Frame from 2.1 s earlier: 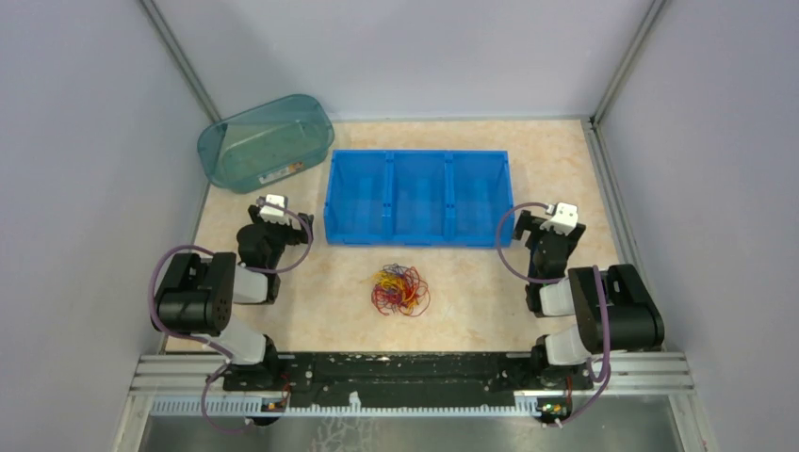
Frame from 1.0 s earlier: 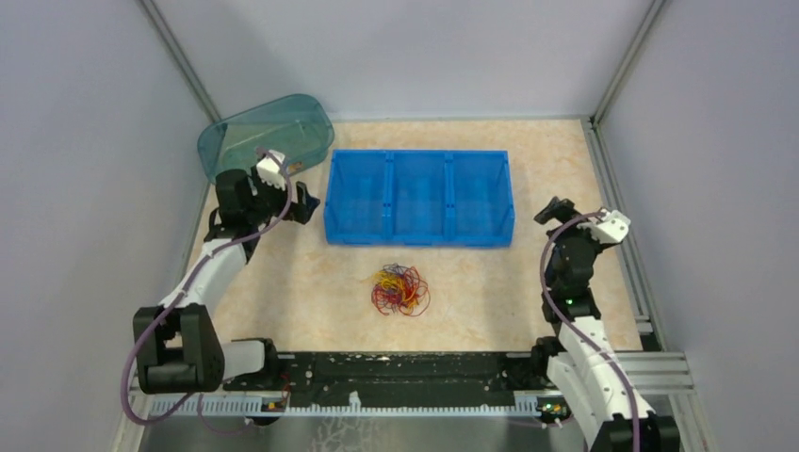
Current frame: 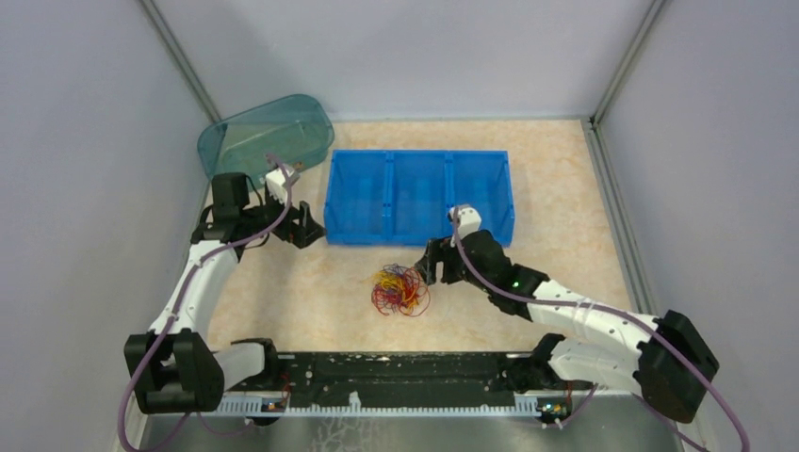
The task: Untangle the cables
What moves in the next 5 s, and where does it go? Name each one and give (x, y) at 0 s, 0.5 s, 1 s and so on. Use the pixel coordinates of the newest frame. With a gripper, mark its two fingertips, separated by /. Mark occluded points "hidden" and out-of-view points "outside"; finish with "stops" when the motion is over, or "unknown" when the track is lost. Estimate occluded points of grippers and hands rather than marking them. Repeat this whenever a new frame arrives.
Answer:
red cable: (401, 292) (401, 292) (399, 291) (384, 290) (364, 290) (349, 293) (343, 290) (344, 290) (348, 295) (345, 291) (344, 284)
tangled bundle of red, yellow and purple cables: (399, 288) (399, 288) (397, 287) (382, 287) (362, 289) (347, 290) (342, 288) (343, 289) (347, 297) (345, 292) (343, 286)
robot's left gripper: (303, 215)/(326, 230) (302, 215)/(325, 232) (304, 217)/(325, 235) (313, 221)/(330, 247) (324, 232)/(335, 266) (332, 235)/(341, 266) (337, 245)/(340, 263) (337, 256)/(337, 283) (338, 266)/(337, 273) (336, 259)/(336, 259) (333, 246)/(333, 246)
robot's right gripper: (416, 264)/(441, 257) (410, 274)/(420, 270) (408, 270)/(408, 270) (377, 254)/(377, 254) (349, 255)/(349, 255) (330, 255)/(330, 254) (328, 256)/(328, 255) (328, 256)/(328, 256) (329, 259)/(329, 259) (329, 261)/(329, 261) (342, 263)/(347, 247)

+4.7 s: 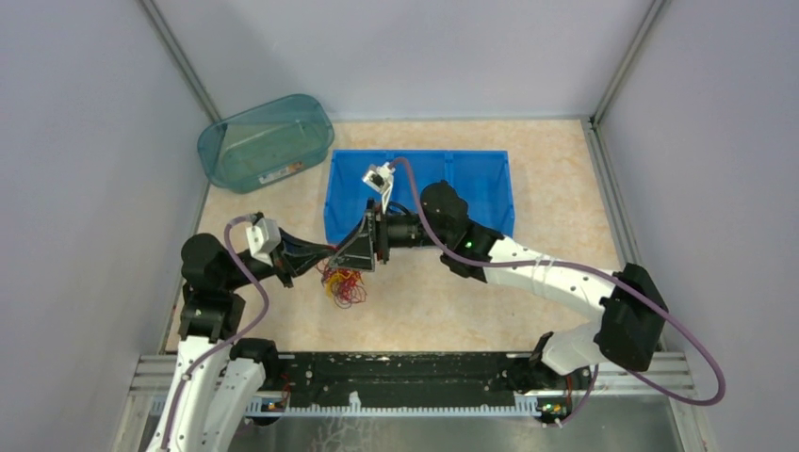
red cable: (345, 283) (343, 284) (341, 286) (341, 291) (340, 295) (339, 292) (339, 288) (341, 279) (342, 269) (343, 259) (330, 234)
tangled bundle of red, yellow and purple cables: (343, 285) (343, 287) (342, 290) (341, 296) (340, 301) (340, 299) (340, 297) (343, 286) (352, 290) (360, 294) (363, 298)
robot's left gripper: (334, 249)/(334, 249) (332, 246)/(332, 246) (331, 251)/(331, 251) (331, 252)/(331, 252) (331, 250)/(331, 250) (330, 249)/(330, 249) (329, 247)/(329, 247) (327, 245)/(327, 245) (325, 236)/(325, 236) (310, 215)/(310, 215) (281, 161)/(281, 161)
robot's right gripper: (328, 263)/(332, 253) (353, 252)/(360, 237) (335, 261)/(344, 248) (323, 260)/(331, 248) (318, 263)/(329, 250) (354, 257)/(366, 241) (334, 275)/(344, 258) (324, 259)/(332, 251) (318, 270)/(326, 262) (342, 282)/(351, 275) (351, 281)/(362, 274)

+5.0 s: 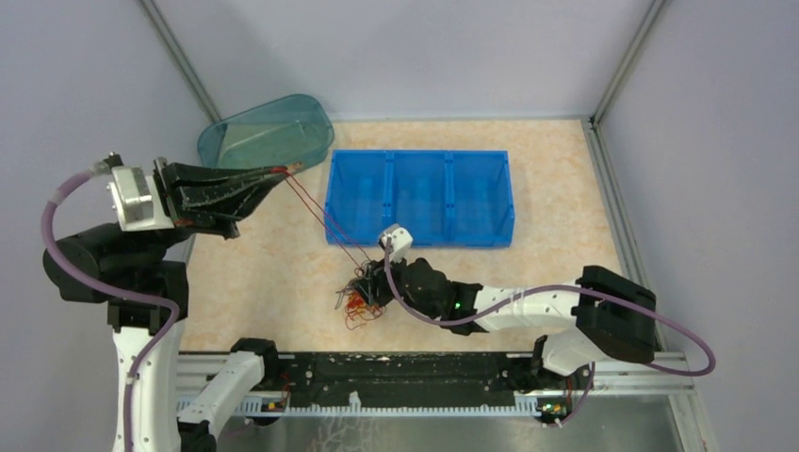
red cable: (332, 236) (290, 199) (258, 178) (262, 201) (275, 207) (283, 199) (285, 174) (281, 158) (272, 154) (261, 142) (236, 142)
tangled bundle of red, yellow and purple cables: (363, 298) (354, 291) (335, 294) (300, 319) (301, 319) (301, 320) (311, 309) (332, 295) (356, 289) (369, 288) (374, 292)
robot's left gripper: (284, 166)/(284, 166) (224, 88)/(224, 88) (149, 43)/(149, 43) (245, 89)/(245, 89) (257, 109)/(257, 109) (262, 105)/(262, 105) (247, 67)/(247, 67) (213, 31)/(213, 31) (196, 20)/(196, 20) (185, 7)/(185, 7) outside
robot's right gripper: (351, 282)/(362, 274) (360, 288)/(373, 280) (385, 301)/(397, 294) (359, 269)/(375, 253) (296, 275)/(305, 253) (273, 269)/(284, 250) (275, 246)/(285, 238) (340, 232)/(347, 226) (362, 258)/(366, 255) (371, 273)/(372, 272) (388, 289)/(389, 288)

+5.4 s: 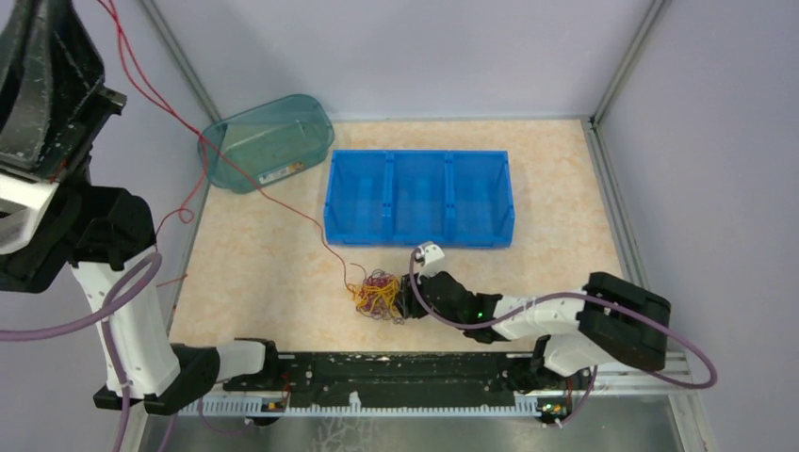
red cable: (202, 164) (249, 145) (258, 148) (259, 138) (250, 141) (224, 153) (250, 131) (318, 140) (349, 160) (357, 165) (360, 186)
tangled bundle of red, yellow and purple cables: (378, 296) (375, 300) (375, 303) (376, 304) (378, 307) (383, 311) (391, 311) stops
robot's left gripper: outside outside outside outside outside outside outside (295, 36)/(295, 36) (331, 63)/(331, 63) (339, 62)/(339, 62) (354, 109)/(354, 109)
robot's right gripper: (391, 296)/(404, 291) (378, 288)/(398, 269) (314, 251)/(331, 224) (303, 263)/(312, 247) (321, 292)/(329, 284) (363, 316)/(374, 308) (360, 304)/(377, 292) (383, 265)/(405, 256) (407, 255)/(430, 250) stops

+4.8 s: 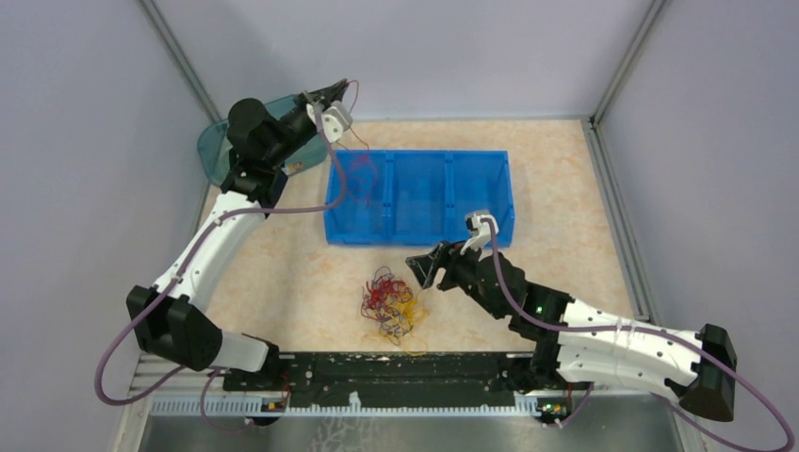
red cable: (360, 172) (360, 197) (360, 204) stops
tangled bundle of red, yellow and purple cables: (392, 308) (392, 308) (392, 308) (392, 308) (392, 308) (392, 308) (392, 308) (393, 308) (392, 299) (396, 284) (397, 280)
robot's left gripper: (347, 80)/(347, 80) (354, 123)/(354, 123) (353, 141)/(356, 144) (348, 147)/(365, 173) (352, 248)/(355, 275) (373, 259)/(369, 278) (372, 280)/(366, 293) (369, 291)/(369, 291) (375, 264)/(375, 264) (382, 253)/(382, 253) (387, 247)/(387, 247)
robot's right gripper: (408, 257)/(431, 252) (409, 259)/(431, 254) (408, 261)/(431, 255) (403, 269)/(426, 262) (395, 288)/(414, 280) (402, 293)/(417, 287) (409, 290)/(424, 285) (410, 290)/(425, 285) (402, 287)/(422, 279) (381, 269)/(400, 252) (381, 251)/(399, 237)

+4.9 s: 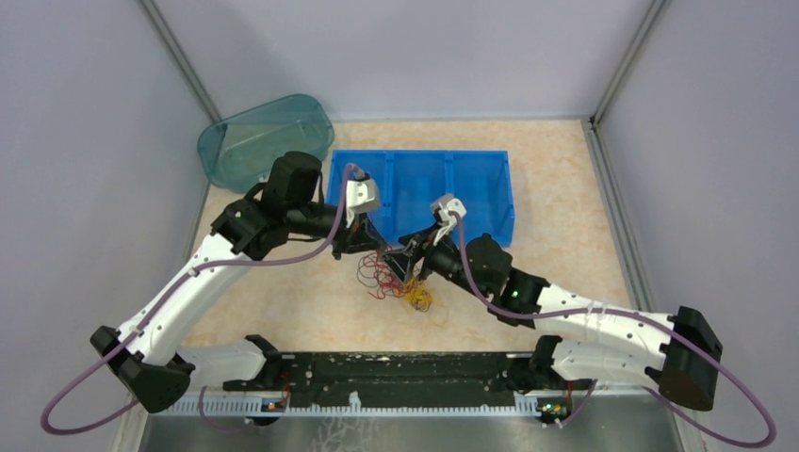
tangled bundle of red, yellow and purple cables: (397, 280) (395, 279) (399, 275) (401, 265) (404, 256) (404, 263) stops
robot's left gripper: (387, 247)/(387, 247) (386, 247)/(386, 247) (392, 239)/(392, 239) (393, 210)/(393, 210) (382, 176)/(382, 176) (368, 164)/(368, 164) (383, 190)/(383, 190) (383, 193)/(383, 193) (384, 195)/(384, 195) (396, 200)/(396, 200) (383, 202)/(383, 202)
robot's right gripper: (380, 251)/(398, 237) (383, 252)/(400, 238) (377, 235)/(395, 224) (381, 239)/(399, 230) (399, 256)/(416, 250) (399, 264)/(420, 255) (398, 216)/(418, 200) (396, 206)/(420, 195) (402, 198)/(426, 190) (387, 177)/(413, 176) (435, 172)/(436, 171)

